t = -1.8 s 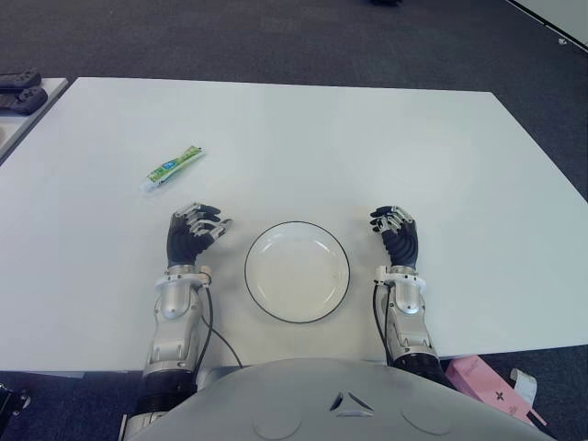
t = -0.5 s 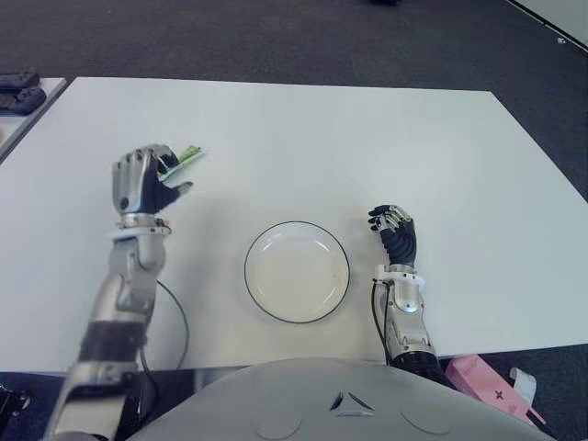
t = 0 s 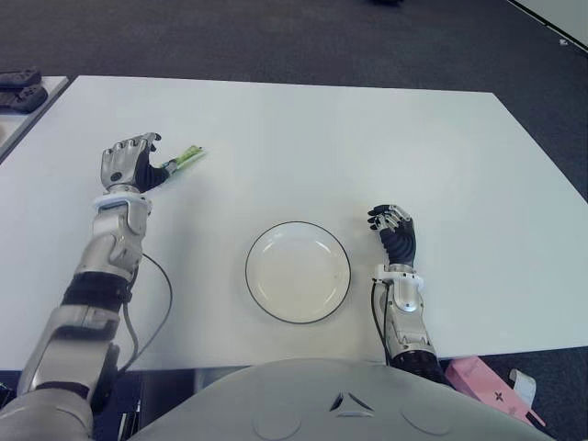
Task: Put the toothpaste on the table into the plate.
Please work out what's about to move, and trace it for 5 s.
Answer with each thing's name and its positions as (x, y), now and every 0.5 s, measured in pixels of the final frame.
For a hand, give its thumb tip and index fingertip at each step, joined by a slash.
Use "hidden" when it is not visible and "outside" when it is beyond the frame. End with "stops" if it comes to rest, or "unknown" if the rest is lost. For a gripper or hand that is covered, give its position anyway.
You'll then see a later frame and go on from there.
green toothpaste tube: (174, 169) (174, 169) (174, 169) (175, 168) (178, 168) (182, 169) (185, 170) (194, 173) (211, 180) (227, 188) (231, 189)
left robot hand: (176, 162)/(160, 138) (183, 169)/(168, 145) (188, 176)/(175, 154) (190, 179)/(179, 160) (191, 179)/(182, 161) (194, 181)/(186, 162) (197, 183)/(189, 164) (204, 189)/(197, 169) (217, 199)/(213, 177) (230, 208)/(229, 186) (230, 207)/(231, 186)

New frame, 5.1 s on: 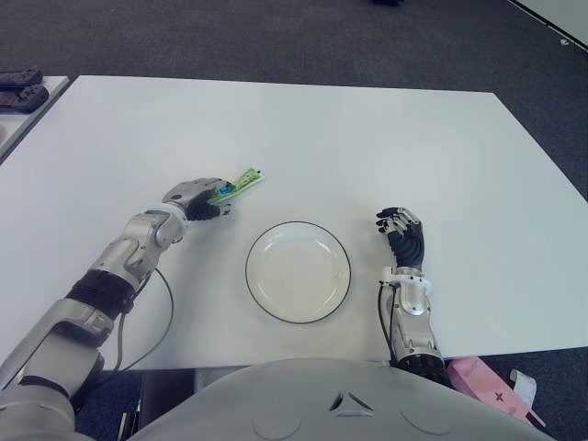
left robot hand: (230, 207)/(231, 186) (228, 198)/(224, 172) (230, 175)/(222, 150) (235, 179)/(229, 157) (239, 184)/(235, 163) (241, 188)/(240, 169) (241, 191)/(243, 172) (241, 194)/(245, 176) (240, 199)/(246, 180) stops

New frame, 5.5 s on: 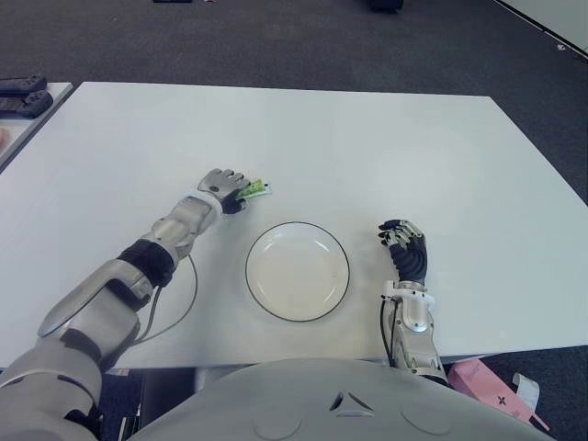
green toothpaste tube: (233, 195) (233, 194) (233, 191) (230, 189) (228, 188) (225, 186) (223, 190) (222, 197) (221, 202) stops
left robot hand: (245, 203)/(249, 184) (245, 202)/(250, 184) (240, 201)/(248, 186) (237, 198)/(246, 185) (236, 194)/(245, 182) (233, 189)/(243, 177) (231, 187)/(242, 176) (231, 188)/(242, 177) (231, 181)/(243, 172) (237, 176)/(251, 169) (236, 186)/(244, 186)

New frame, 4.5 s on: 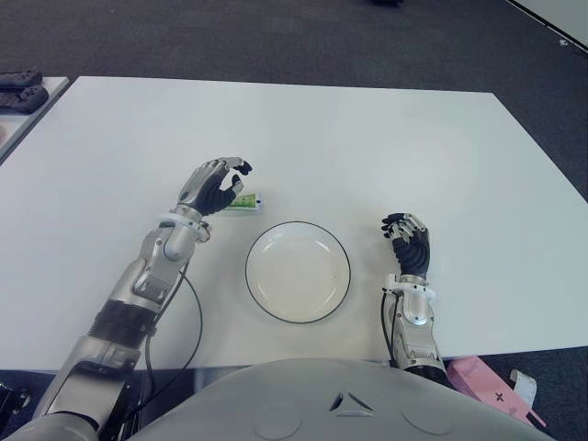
green toothpaste tube: (221, 202) (221, 202) (219, 203) (199, 218) (194, 221) (194, 220) (194, 220) (194, 220) (195, 221) (200, 225) (203, 227)
left robot hand: (237, 176)/(251, 169) (236, 186)/(244, 186) (234, 206)/(239, 186) (227, 210)/(236, 187) (226, 210)/(236, 187) (227, 209)/(237, 186) (227, 209)/(238, 186) (228, 210)/(237, 187) (229, 210)/(234, 188) (230, 208)/(232, 189) (230, 205)/(230, 190)

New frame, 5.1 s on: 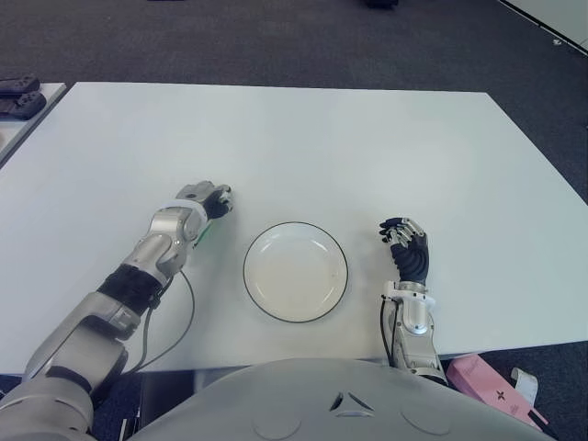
green toothpaste tube: (204, 227) (202, 226) (202, 226) (203, 221) (207, 212) (210, 204) (227, 196) (248, 205) (276, 238) (284, 262) (286, 271)
left robot hand: (230, 205)/(230, 190) (227, 203)/(229, 190) (226, 201)/(228, 190) (228, 196)/(231, 185) (234, 188)/(239, 175) (239, 179)/(246, 166) (258, 173)/(269, 156) (284, 188)/(300, 169) (317, 231)/(339, 216) (325, 266)/(345, 254) (326, 280)/(345, 266)

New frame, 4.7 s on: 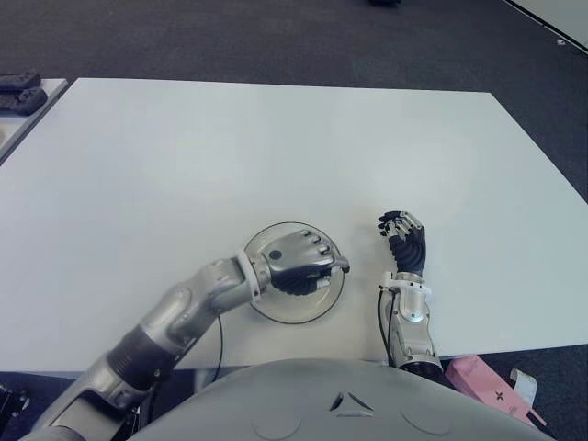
white plate with dark rim: (292, 273) (287, 273) (282, 274) stops
left robot hand: (328, 280)/(347, 269) (325, 280)/(343, 264) (322, 280)/(338, 259) (322, 285)/(340, 247) (326, 274)/(340, 226) (313, 237)/(318, 188) (288, 194)/(277, 146) (236, 166)/(200, 121) (217, 189)/(185, 164) (205, 196)/(196, 186) (198, 205)/(209, 205)

